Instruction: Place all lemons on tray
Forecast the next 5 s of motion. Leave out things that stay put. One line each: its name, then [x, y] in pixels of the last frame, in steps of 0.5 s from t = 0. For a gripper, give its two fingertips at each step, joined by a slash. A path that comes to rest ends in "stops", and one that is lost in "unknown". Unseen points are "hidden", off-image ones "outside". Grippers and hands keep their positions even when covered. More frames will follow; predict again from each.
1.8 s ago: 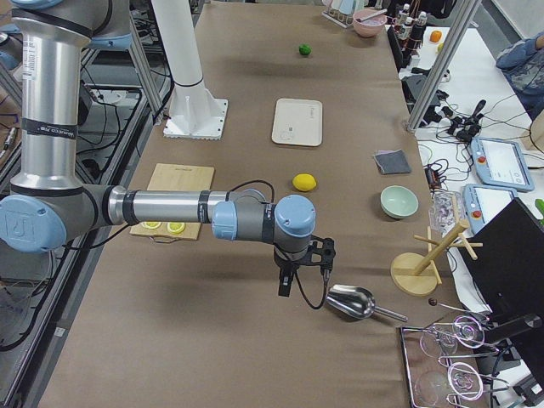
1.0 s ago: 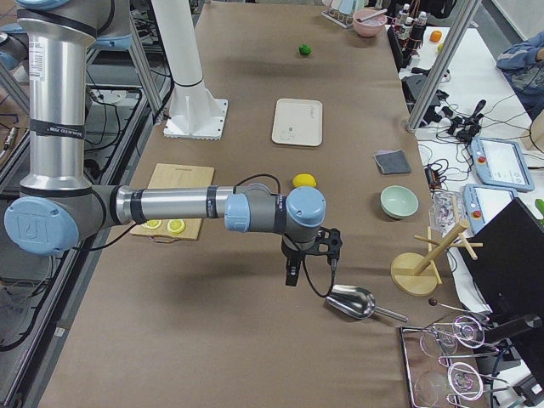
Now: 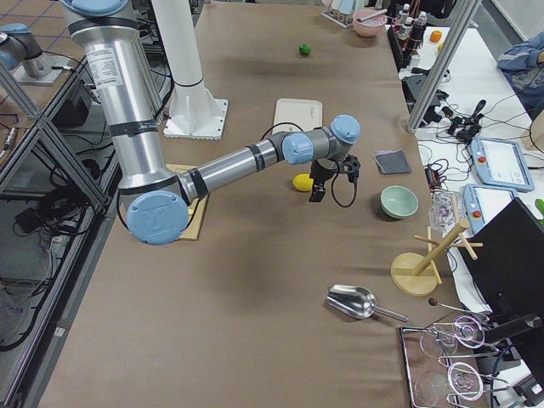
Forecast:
yellow lemon: [304, 182] [304, 182] [304, 182] [304, 182] [306, 175] [311, 160] [315, 146] [306, 134] [300, 131] [295, 133] [295, 133]
left gripper: [314, 201]/[314, 190] [316, 193]/[315, 182] [317, 186]/[315, 175] [310, 189]/[307, 178] [308, 184]/[304, 173] [312, 169]/[309, 158] [317, 153]/[313, 143] [309, 141]/[304, 131] [302, 137]/[297, 128] [298, 139]/[293, 130] [307, 139]/[301, 129]
right gripper: outside outside outside outside [310, 23]/[311, 17] [311, 32]/[311, 26] [311, 41]/[312, 36] [310, 45]/[312, 39] [308, 48]/[311, 42] [305, 53]/[309, 47] [304, 53]/[307, 48]

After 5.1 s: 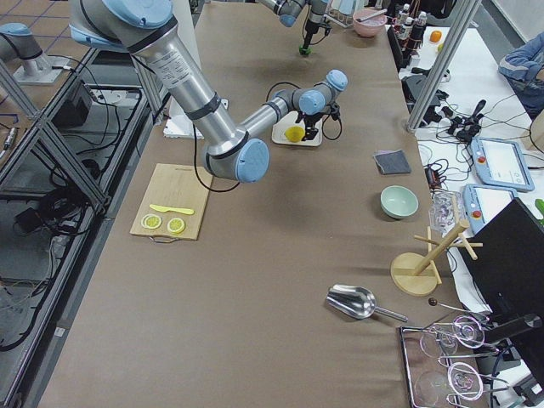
green lime: [304, 50] [306, 45] [308, 41] [308, 43] [305, 63] [302, 84] [298, 101] stops
left gripper: [308, 139]/[302, 129] [311, 158]/[307, 148] [315, 177]/[312, 166] [317, 198]/[316, 187] [315, 223]/[315, 211] [314, 248]/[314, 236] [313, 272]/[313, 258] [313, 288]/[313, 273] stops
right gripper: [303, 54]/[307, 48] [304, 49]/[308, 43] [305, 44]/[309, 39] [305, 45]/[309, 41] [301, 66]/[306, 62] [298, 87]/[303, 82] [294, 104]/[299, 99] [293, 107]/[298, 101] [299, 98]/[303, 92] [305, 89]/[308, 83] [310, 72]/[312, 66]

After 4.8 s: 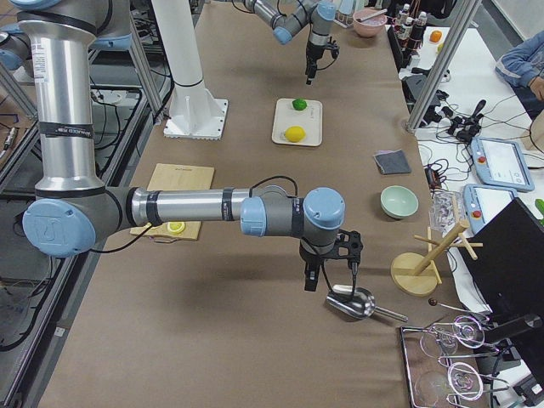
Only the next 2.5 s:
right gripper: [309, 84]/[311, 78] [312, 56]/[314, 50] [315, 28]/[317, 22] outside outside outside

